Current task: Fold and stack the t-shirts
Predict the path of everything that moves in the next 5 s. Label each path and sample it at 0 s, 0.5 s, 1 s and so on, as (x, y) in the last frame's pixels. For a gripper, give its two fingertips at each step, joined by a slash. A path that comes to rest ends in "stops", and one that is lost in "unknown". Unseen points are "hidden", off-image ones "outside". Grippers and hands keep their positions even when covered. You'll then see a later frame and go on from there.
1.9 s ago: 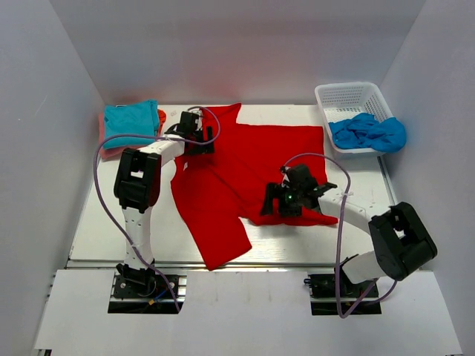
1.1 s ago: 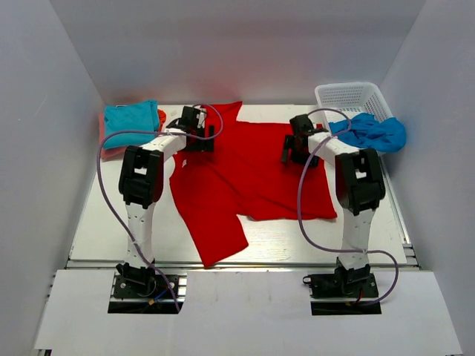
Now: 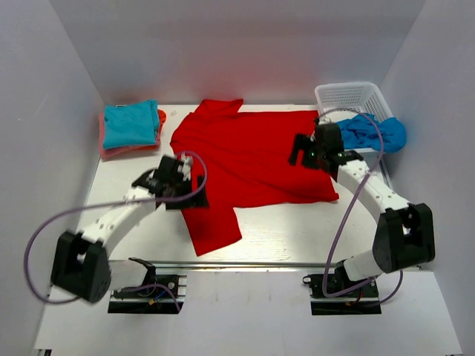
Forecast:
red t-shirt: (240, 164) (240, 164) (240, 164) (239, 164) (239, 165) (239, 165) (239, 166) (244, 175) (250, 170) (249, 161) (250, 157)
robot's left gripper: (186, 208)/(208, 206) (192, 250)/(215, 249) (207, 249)/(207, 249) (199, 247)/(199, 247) (195, 249)/(195, 249) (194, 248)/(194, 248) (195, 245)/(195, 245) (193, 250)/(193, 250) (215, 193)/(215, 193) (202, 148)/(202, 148) (200, 127)/(200, 127)
robot's right gripper: (290, 159)/(311, 162) (303, 169)/(324, 176) (314, 183)/(335, 192) (314, 207)/(336, 214) (317, 208)/(337, 217) (316, 200)/(335, 210) (325, 203)/(326, 204) (321, 228)/(321, 228) (316, 206)/(316, 206) (319, 189)/(319, 189) (322, 174)/(322, 174)

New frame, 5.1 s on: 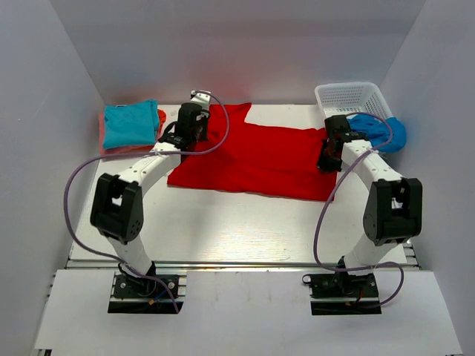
red t-shirt: (250, 156) (250, 156) (248, 163) (242, 182) (239, 196) stops
robot's left gripper: (201, 128)/(201, 128) (188, 122)/(210, 124) (193, 180)/(213, 178) (179, 220)/(200, 213) (175, 175)/(197, 169) (182, 153)/(203, 149) (189, 150)/(205, 147) (200, 147)/(200, 147) (197, 143)/(197, 143) (195, 146)/(195, 146) (191, 147)/(191, 147)
robot's right gripper: (322, 172)/(322, 172) (309, 161)/(322, 164) (293, 182)/(307, 186) (289, 208)/(304, 211) (290, 182)/(309, 185) (292, 162)/(311, 167) (295, 160)/(314, 165) (297, 159)/(316, 165) (295, 152)/(312, 156) (299, 152)/(308, 155) (304, 155)/(304, 155)

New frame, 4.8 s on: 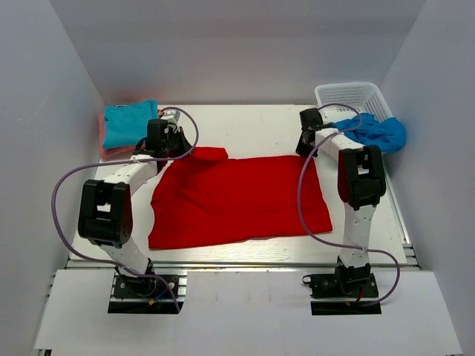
red t-shirt: (238, 198) (239, 200) (240, 207) (240, 210) (240, 211) (240, 211) (239, 193) (237, 184) (234, 178) stops
robot's left gripper: (193, 149)/(193, 149) (187, 156)/(187, 156) (177, 181)/(177, 181) (176, 221)/(176, 221) (168, 243)/(182, 234) (171, 211)/(190, 197) (192, 173)/(209, 161) (229, 120)/(241, 114) (235, 117)/(249, 113) (209, 109)/(228, 106) (193, 233)/(211, 228)
robot's right gripper: (304, 156)/(304, 156) (309, 150)/(309, 150) (314, 158)/(314, 158) (317, 171)/(317, 171) (312, 188)/(329, 195) (298, 178)/(316, 184) (290, 192)/(306, 197) (243, 245)/(254, 239) (232, 241)/(246, 229) (251, 222)/(273, 219) (261, 231)/(280, 230)

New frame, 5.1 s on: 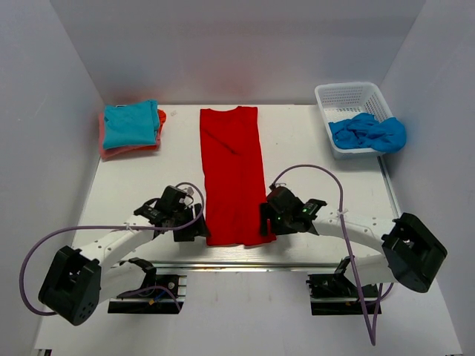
red t-shirt: (234, 177) (234, 177) (234, 173) (232, 157) (232, 151) (232, 148) (232, 148) (232, 148) (233, 150) (237, 159) (239, 175)
robot's left gripper: (195, 239)/(210, 235) (208, 245)/(213, 244) (219, 231)/(219, 231) (216, 182)/(216, 182) (212, 154)/(212, 154) (203, 144)/(214, 140) (195, 146)/(214, 141) (199, 180)/(216, 177) (207, 185)/(213, 185) (210, 201)/(210, 201) (216, 208)/(216, 208)
robot's right gripper: (260, 232)/(278, 230) (261, 234)/(274, 234) (264, 228)/(264, 228) (258, 179)/(258, 179) (256, 148)/(256, 148) (252, 139)/(264, 140) (251, 142)/(269, 142) (254, 174)/(271, 175) (255, 178)/(263, 179) (265, 195)/(265, 195) (273, 209)/(273, 209)

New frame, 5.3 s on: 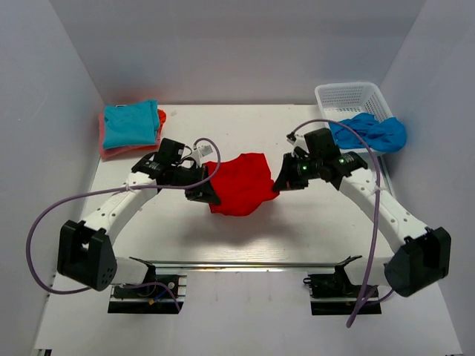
red t-shirt: (240, 185) (241, 181) (238, 176) (235, 168) (239, 178) (242, 191) (244, 192) (244, 183) (242, 177) stops
robot's left gripper: (220, 202)/(220, 202) (215, 181)/(215, 181) (211, 168)/(211, 168) (212, 159)/(212, 159) (206, 192)/(206, 192) (206, 202)/(206, 202) (212, 178)/(212, 178) (215, 164)/(215, 164) (206, 153)/(220, 146) (210, 147)/(225, 143) (223, 179)/(236, 173)
robot's right gripper: (273, 189)/(273, 189) (273, 177)/(273, 177) (266, 156)/(266, 156) (259, 144)/(259, 144) (277, 187)/(277, 187) (278, 198)/(278, 198) (279, 176)/(279, 176) (275, 158)/(275, 158) (261, 142)/(276, 150) (252, 151)/(266, 154) (250, 182)/(260, 189)

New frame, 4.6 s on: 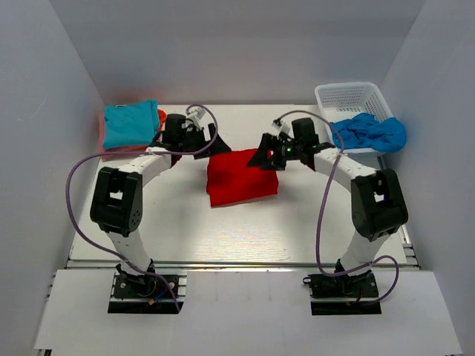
red t-shirt: (242, 177) (243, 178) (244, 178) (244, 178) (247, 175) (233, 161) (186, 123) (155, 112) (143, 114) stops
robot's left gripper: (217, 154)/(231, 150) (223, 179)/(235, 174) (216, 166)/(232, 163) (206, 176)/(223, 173) (225, 179)/(226, 179) (212, 151)/(212, 151) (172, 104)/(172, 104) (132, 91)/(132, 91) (104, 100)/(113, 102) (91, 97)/(115, 98) (137, 120)/(161, 117)
robot's right gripper: (247, 164)/(260, 167) (251, 181)/(260, 188) (257, 166)/(269, 170) (278, 160)/(297, 162) (282, 161)/(300, 161) (282, 166)/(300, 166) (282, 165)/(300, 165) (281, 162)/(299, 163) (276, 161)/(294, 163) (276, 158)/(294, 161) (282, 162)/(301, 165)

